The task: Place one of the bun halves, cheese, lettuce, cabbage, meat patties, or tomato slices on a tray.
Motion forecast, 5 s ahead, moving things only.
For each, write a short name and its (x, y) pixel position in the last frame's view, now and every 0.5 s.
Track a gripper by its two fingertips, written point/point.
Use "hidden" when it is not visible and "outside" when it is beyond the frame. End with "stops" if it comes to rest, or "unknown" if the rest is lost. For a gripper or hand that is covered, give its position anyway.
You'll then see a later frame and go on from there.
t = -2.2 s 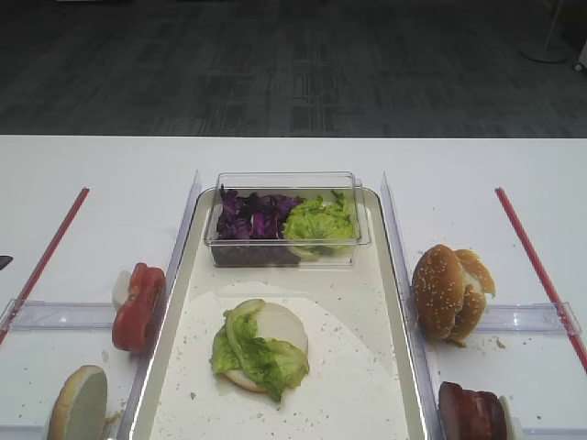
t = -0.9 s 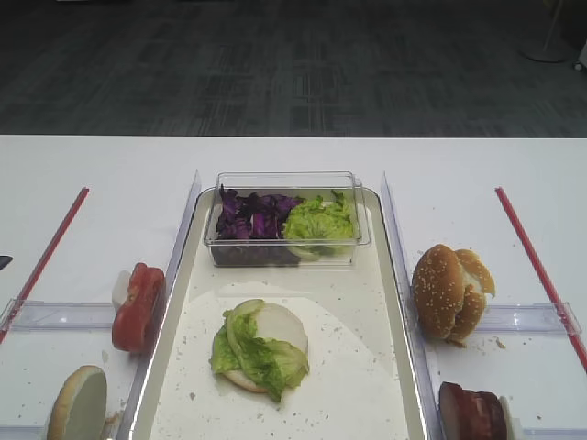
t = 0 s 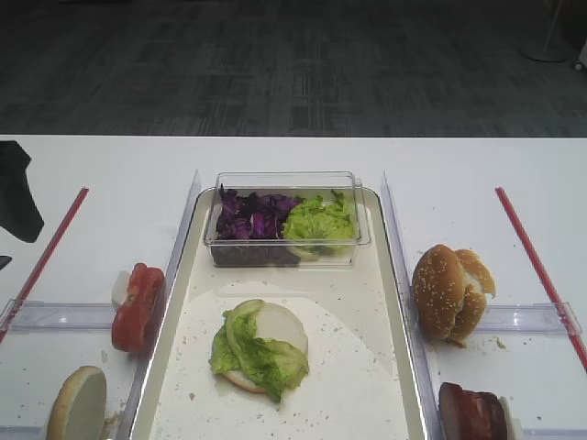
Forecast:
robot's left gripper: outside/(21, 231) outside/(47, 278) (19, 277)/(67, 278) (86, 293)/(134, 300) (115, 303)/(162, 312) (131, 296)/(174, 300) (142, 287)/(182, 292) (133, 305)/(173, 310) (143, 302)/(178, 305) (137, 298)/(171, 301) (140, 302)/(169, 305)

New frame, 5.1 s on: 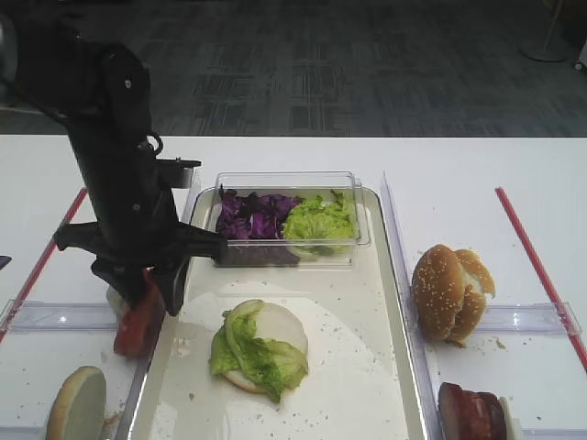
red tomato slice: (145, 313) (144, 311) (144, 311) (142, 306) (162, 261) (170, 244) (209, 234) (256, 221) (285, 206) (293, 239) (287, 289)
robot's left gripper: (143, 308)/(171, 310) (143, 311)/(164, 313) (146, 311)/(154, 312) (148, 310)/(151, 311) (169, 254)/(172, 254) (170, 240)/(173, 241) (228, 245)/(231, 245) (258, 219)/(261, 219) (298, 197)/(301, 196) (295, 240)/(297, 239) (288, 301)/(291, 300)

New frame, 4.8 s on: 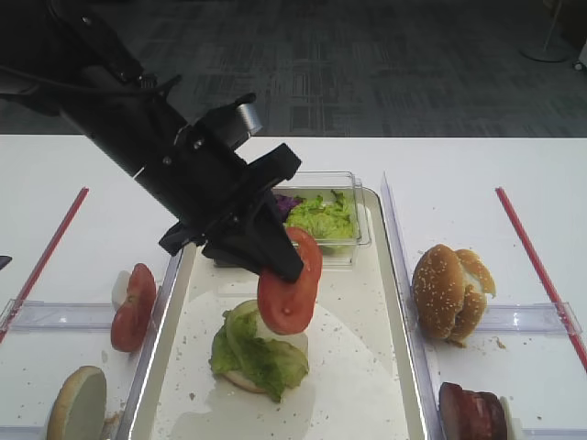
red tomato slice: (290, 281) (284, 298) (276, 309) (261, 299) (262, 305) (268, 321) (271, 330) (271, 332) (271, 334) (271, 329) (273, 343)
robot's left gripper: (294, 279)/(297, 278) (287, 298)/(289, 297) (288, 313)/(290, 311) (262, 293)/(264, 291) (268, 297)/(270, 295) (282, 306)/(284, 305) (274, 336)/(276, 334) (276, 335)/(278, 333) (275, 332)/(278, 330) (274, 327)/(276, 325) (272, 344)/(274, 342)

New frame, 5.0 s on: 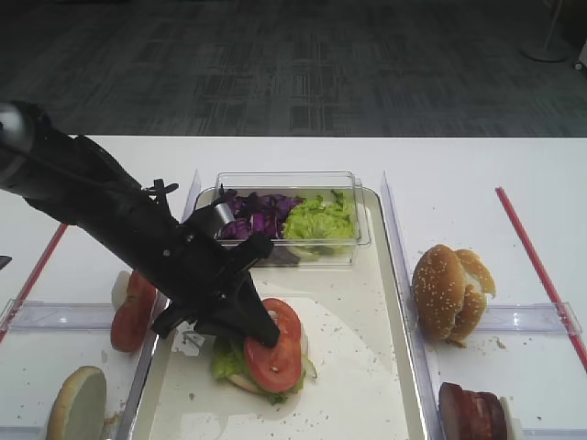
robot's left gripper: (272, 345)/(274, 344) (274, 339)/(276, 337) (265, 346)/(277, 339) (251, 331)/(274, 314) (244, 317)/(271, 302) (231, 287)/(258, 277) (213, 221)/(242, 215) (153, 206)/(184, 211) (143, 204)/(174, 211) (83, 193)/(116, 200) (43, 190)/(79, 192)

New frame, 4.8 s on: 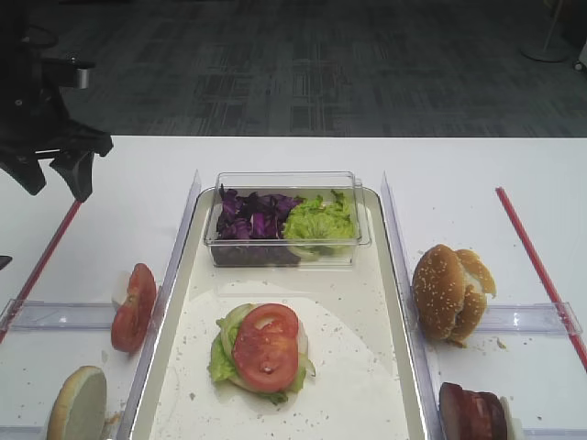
robot's left gripper: (43, 189)/(78, 193) (44, 186)/(80, 188) outside/(40, 112) outside outside outside stops

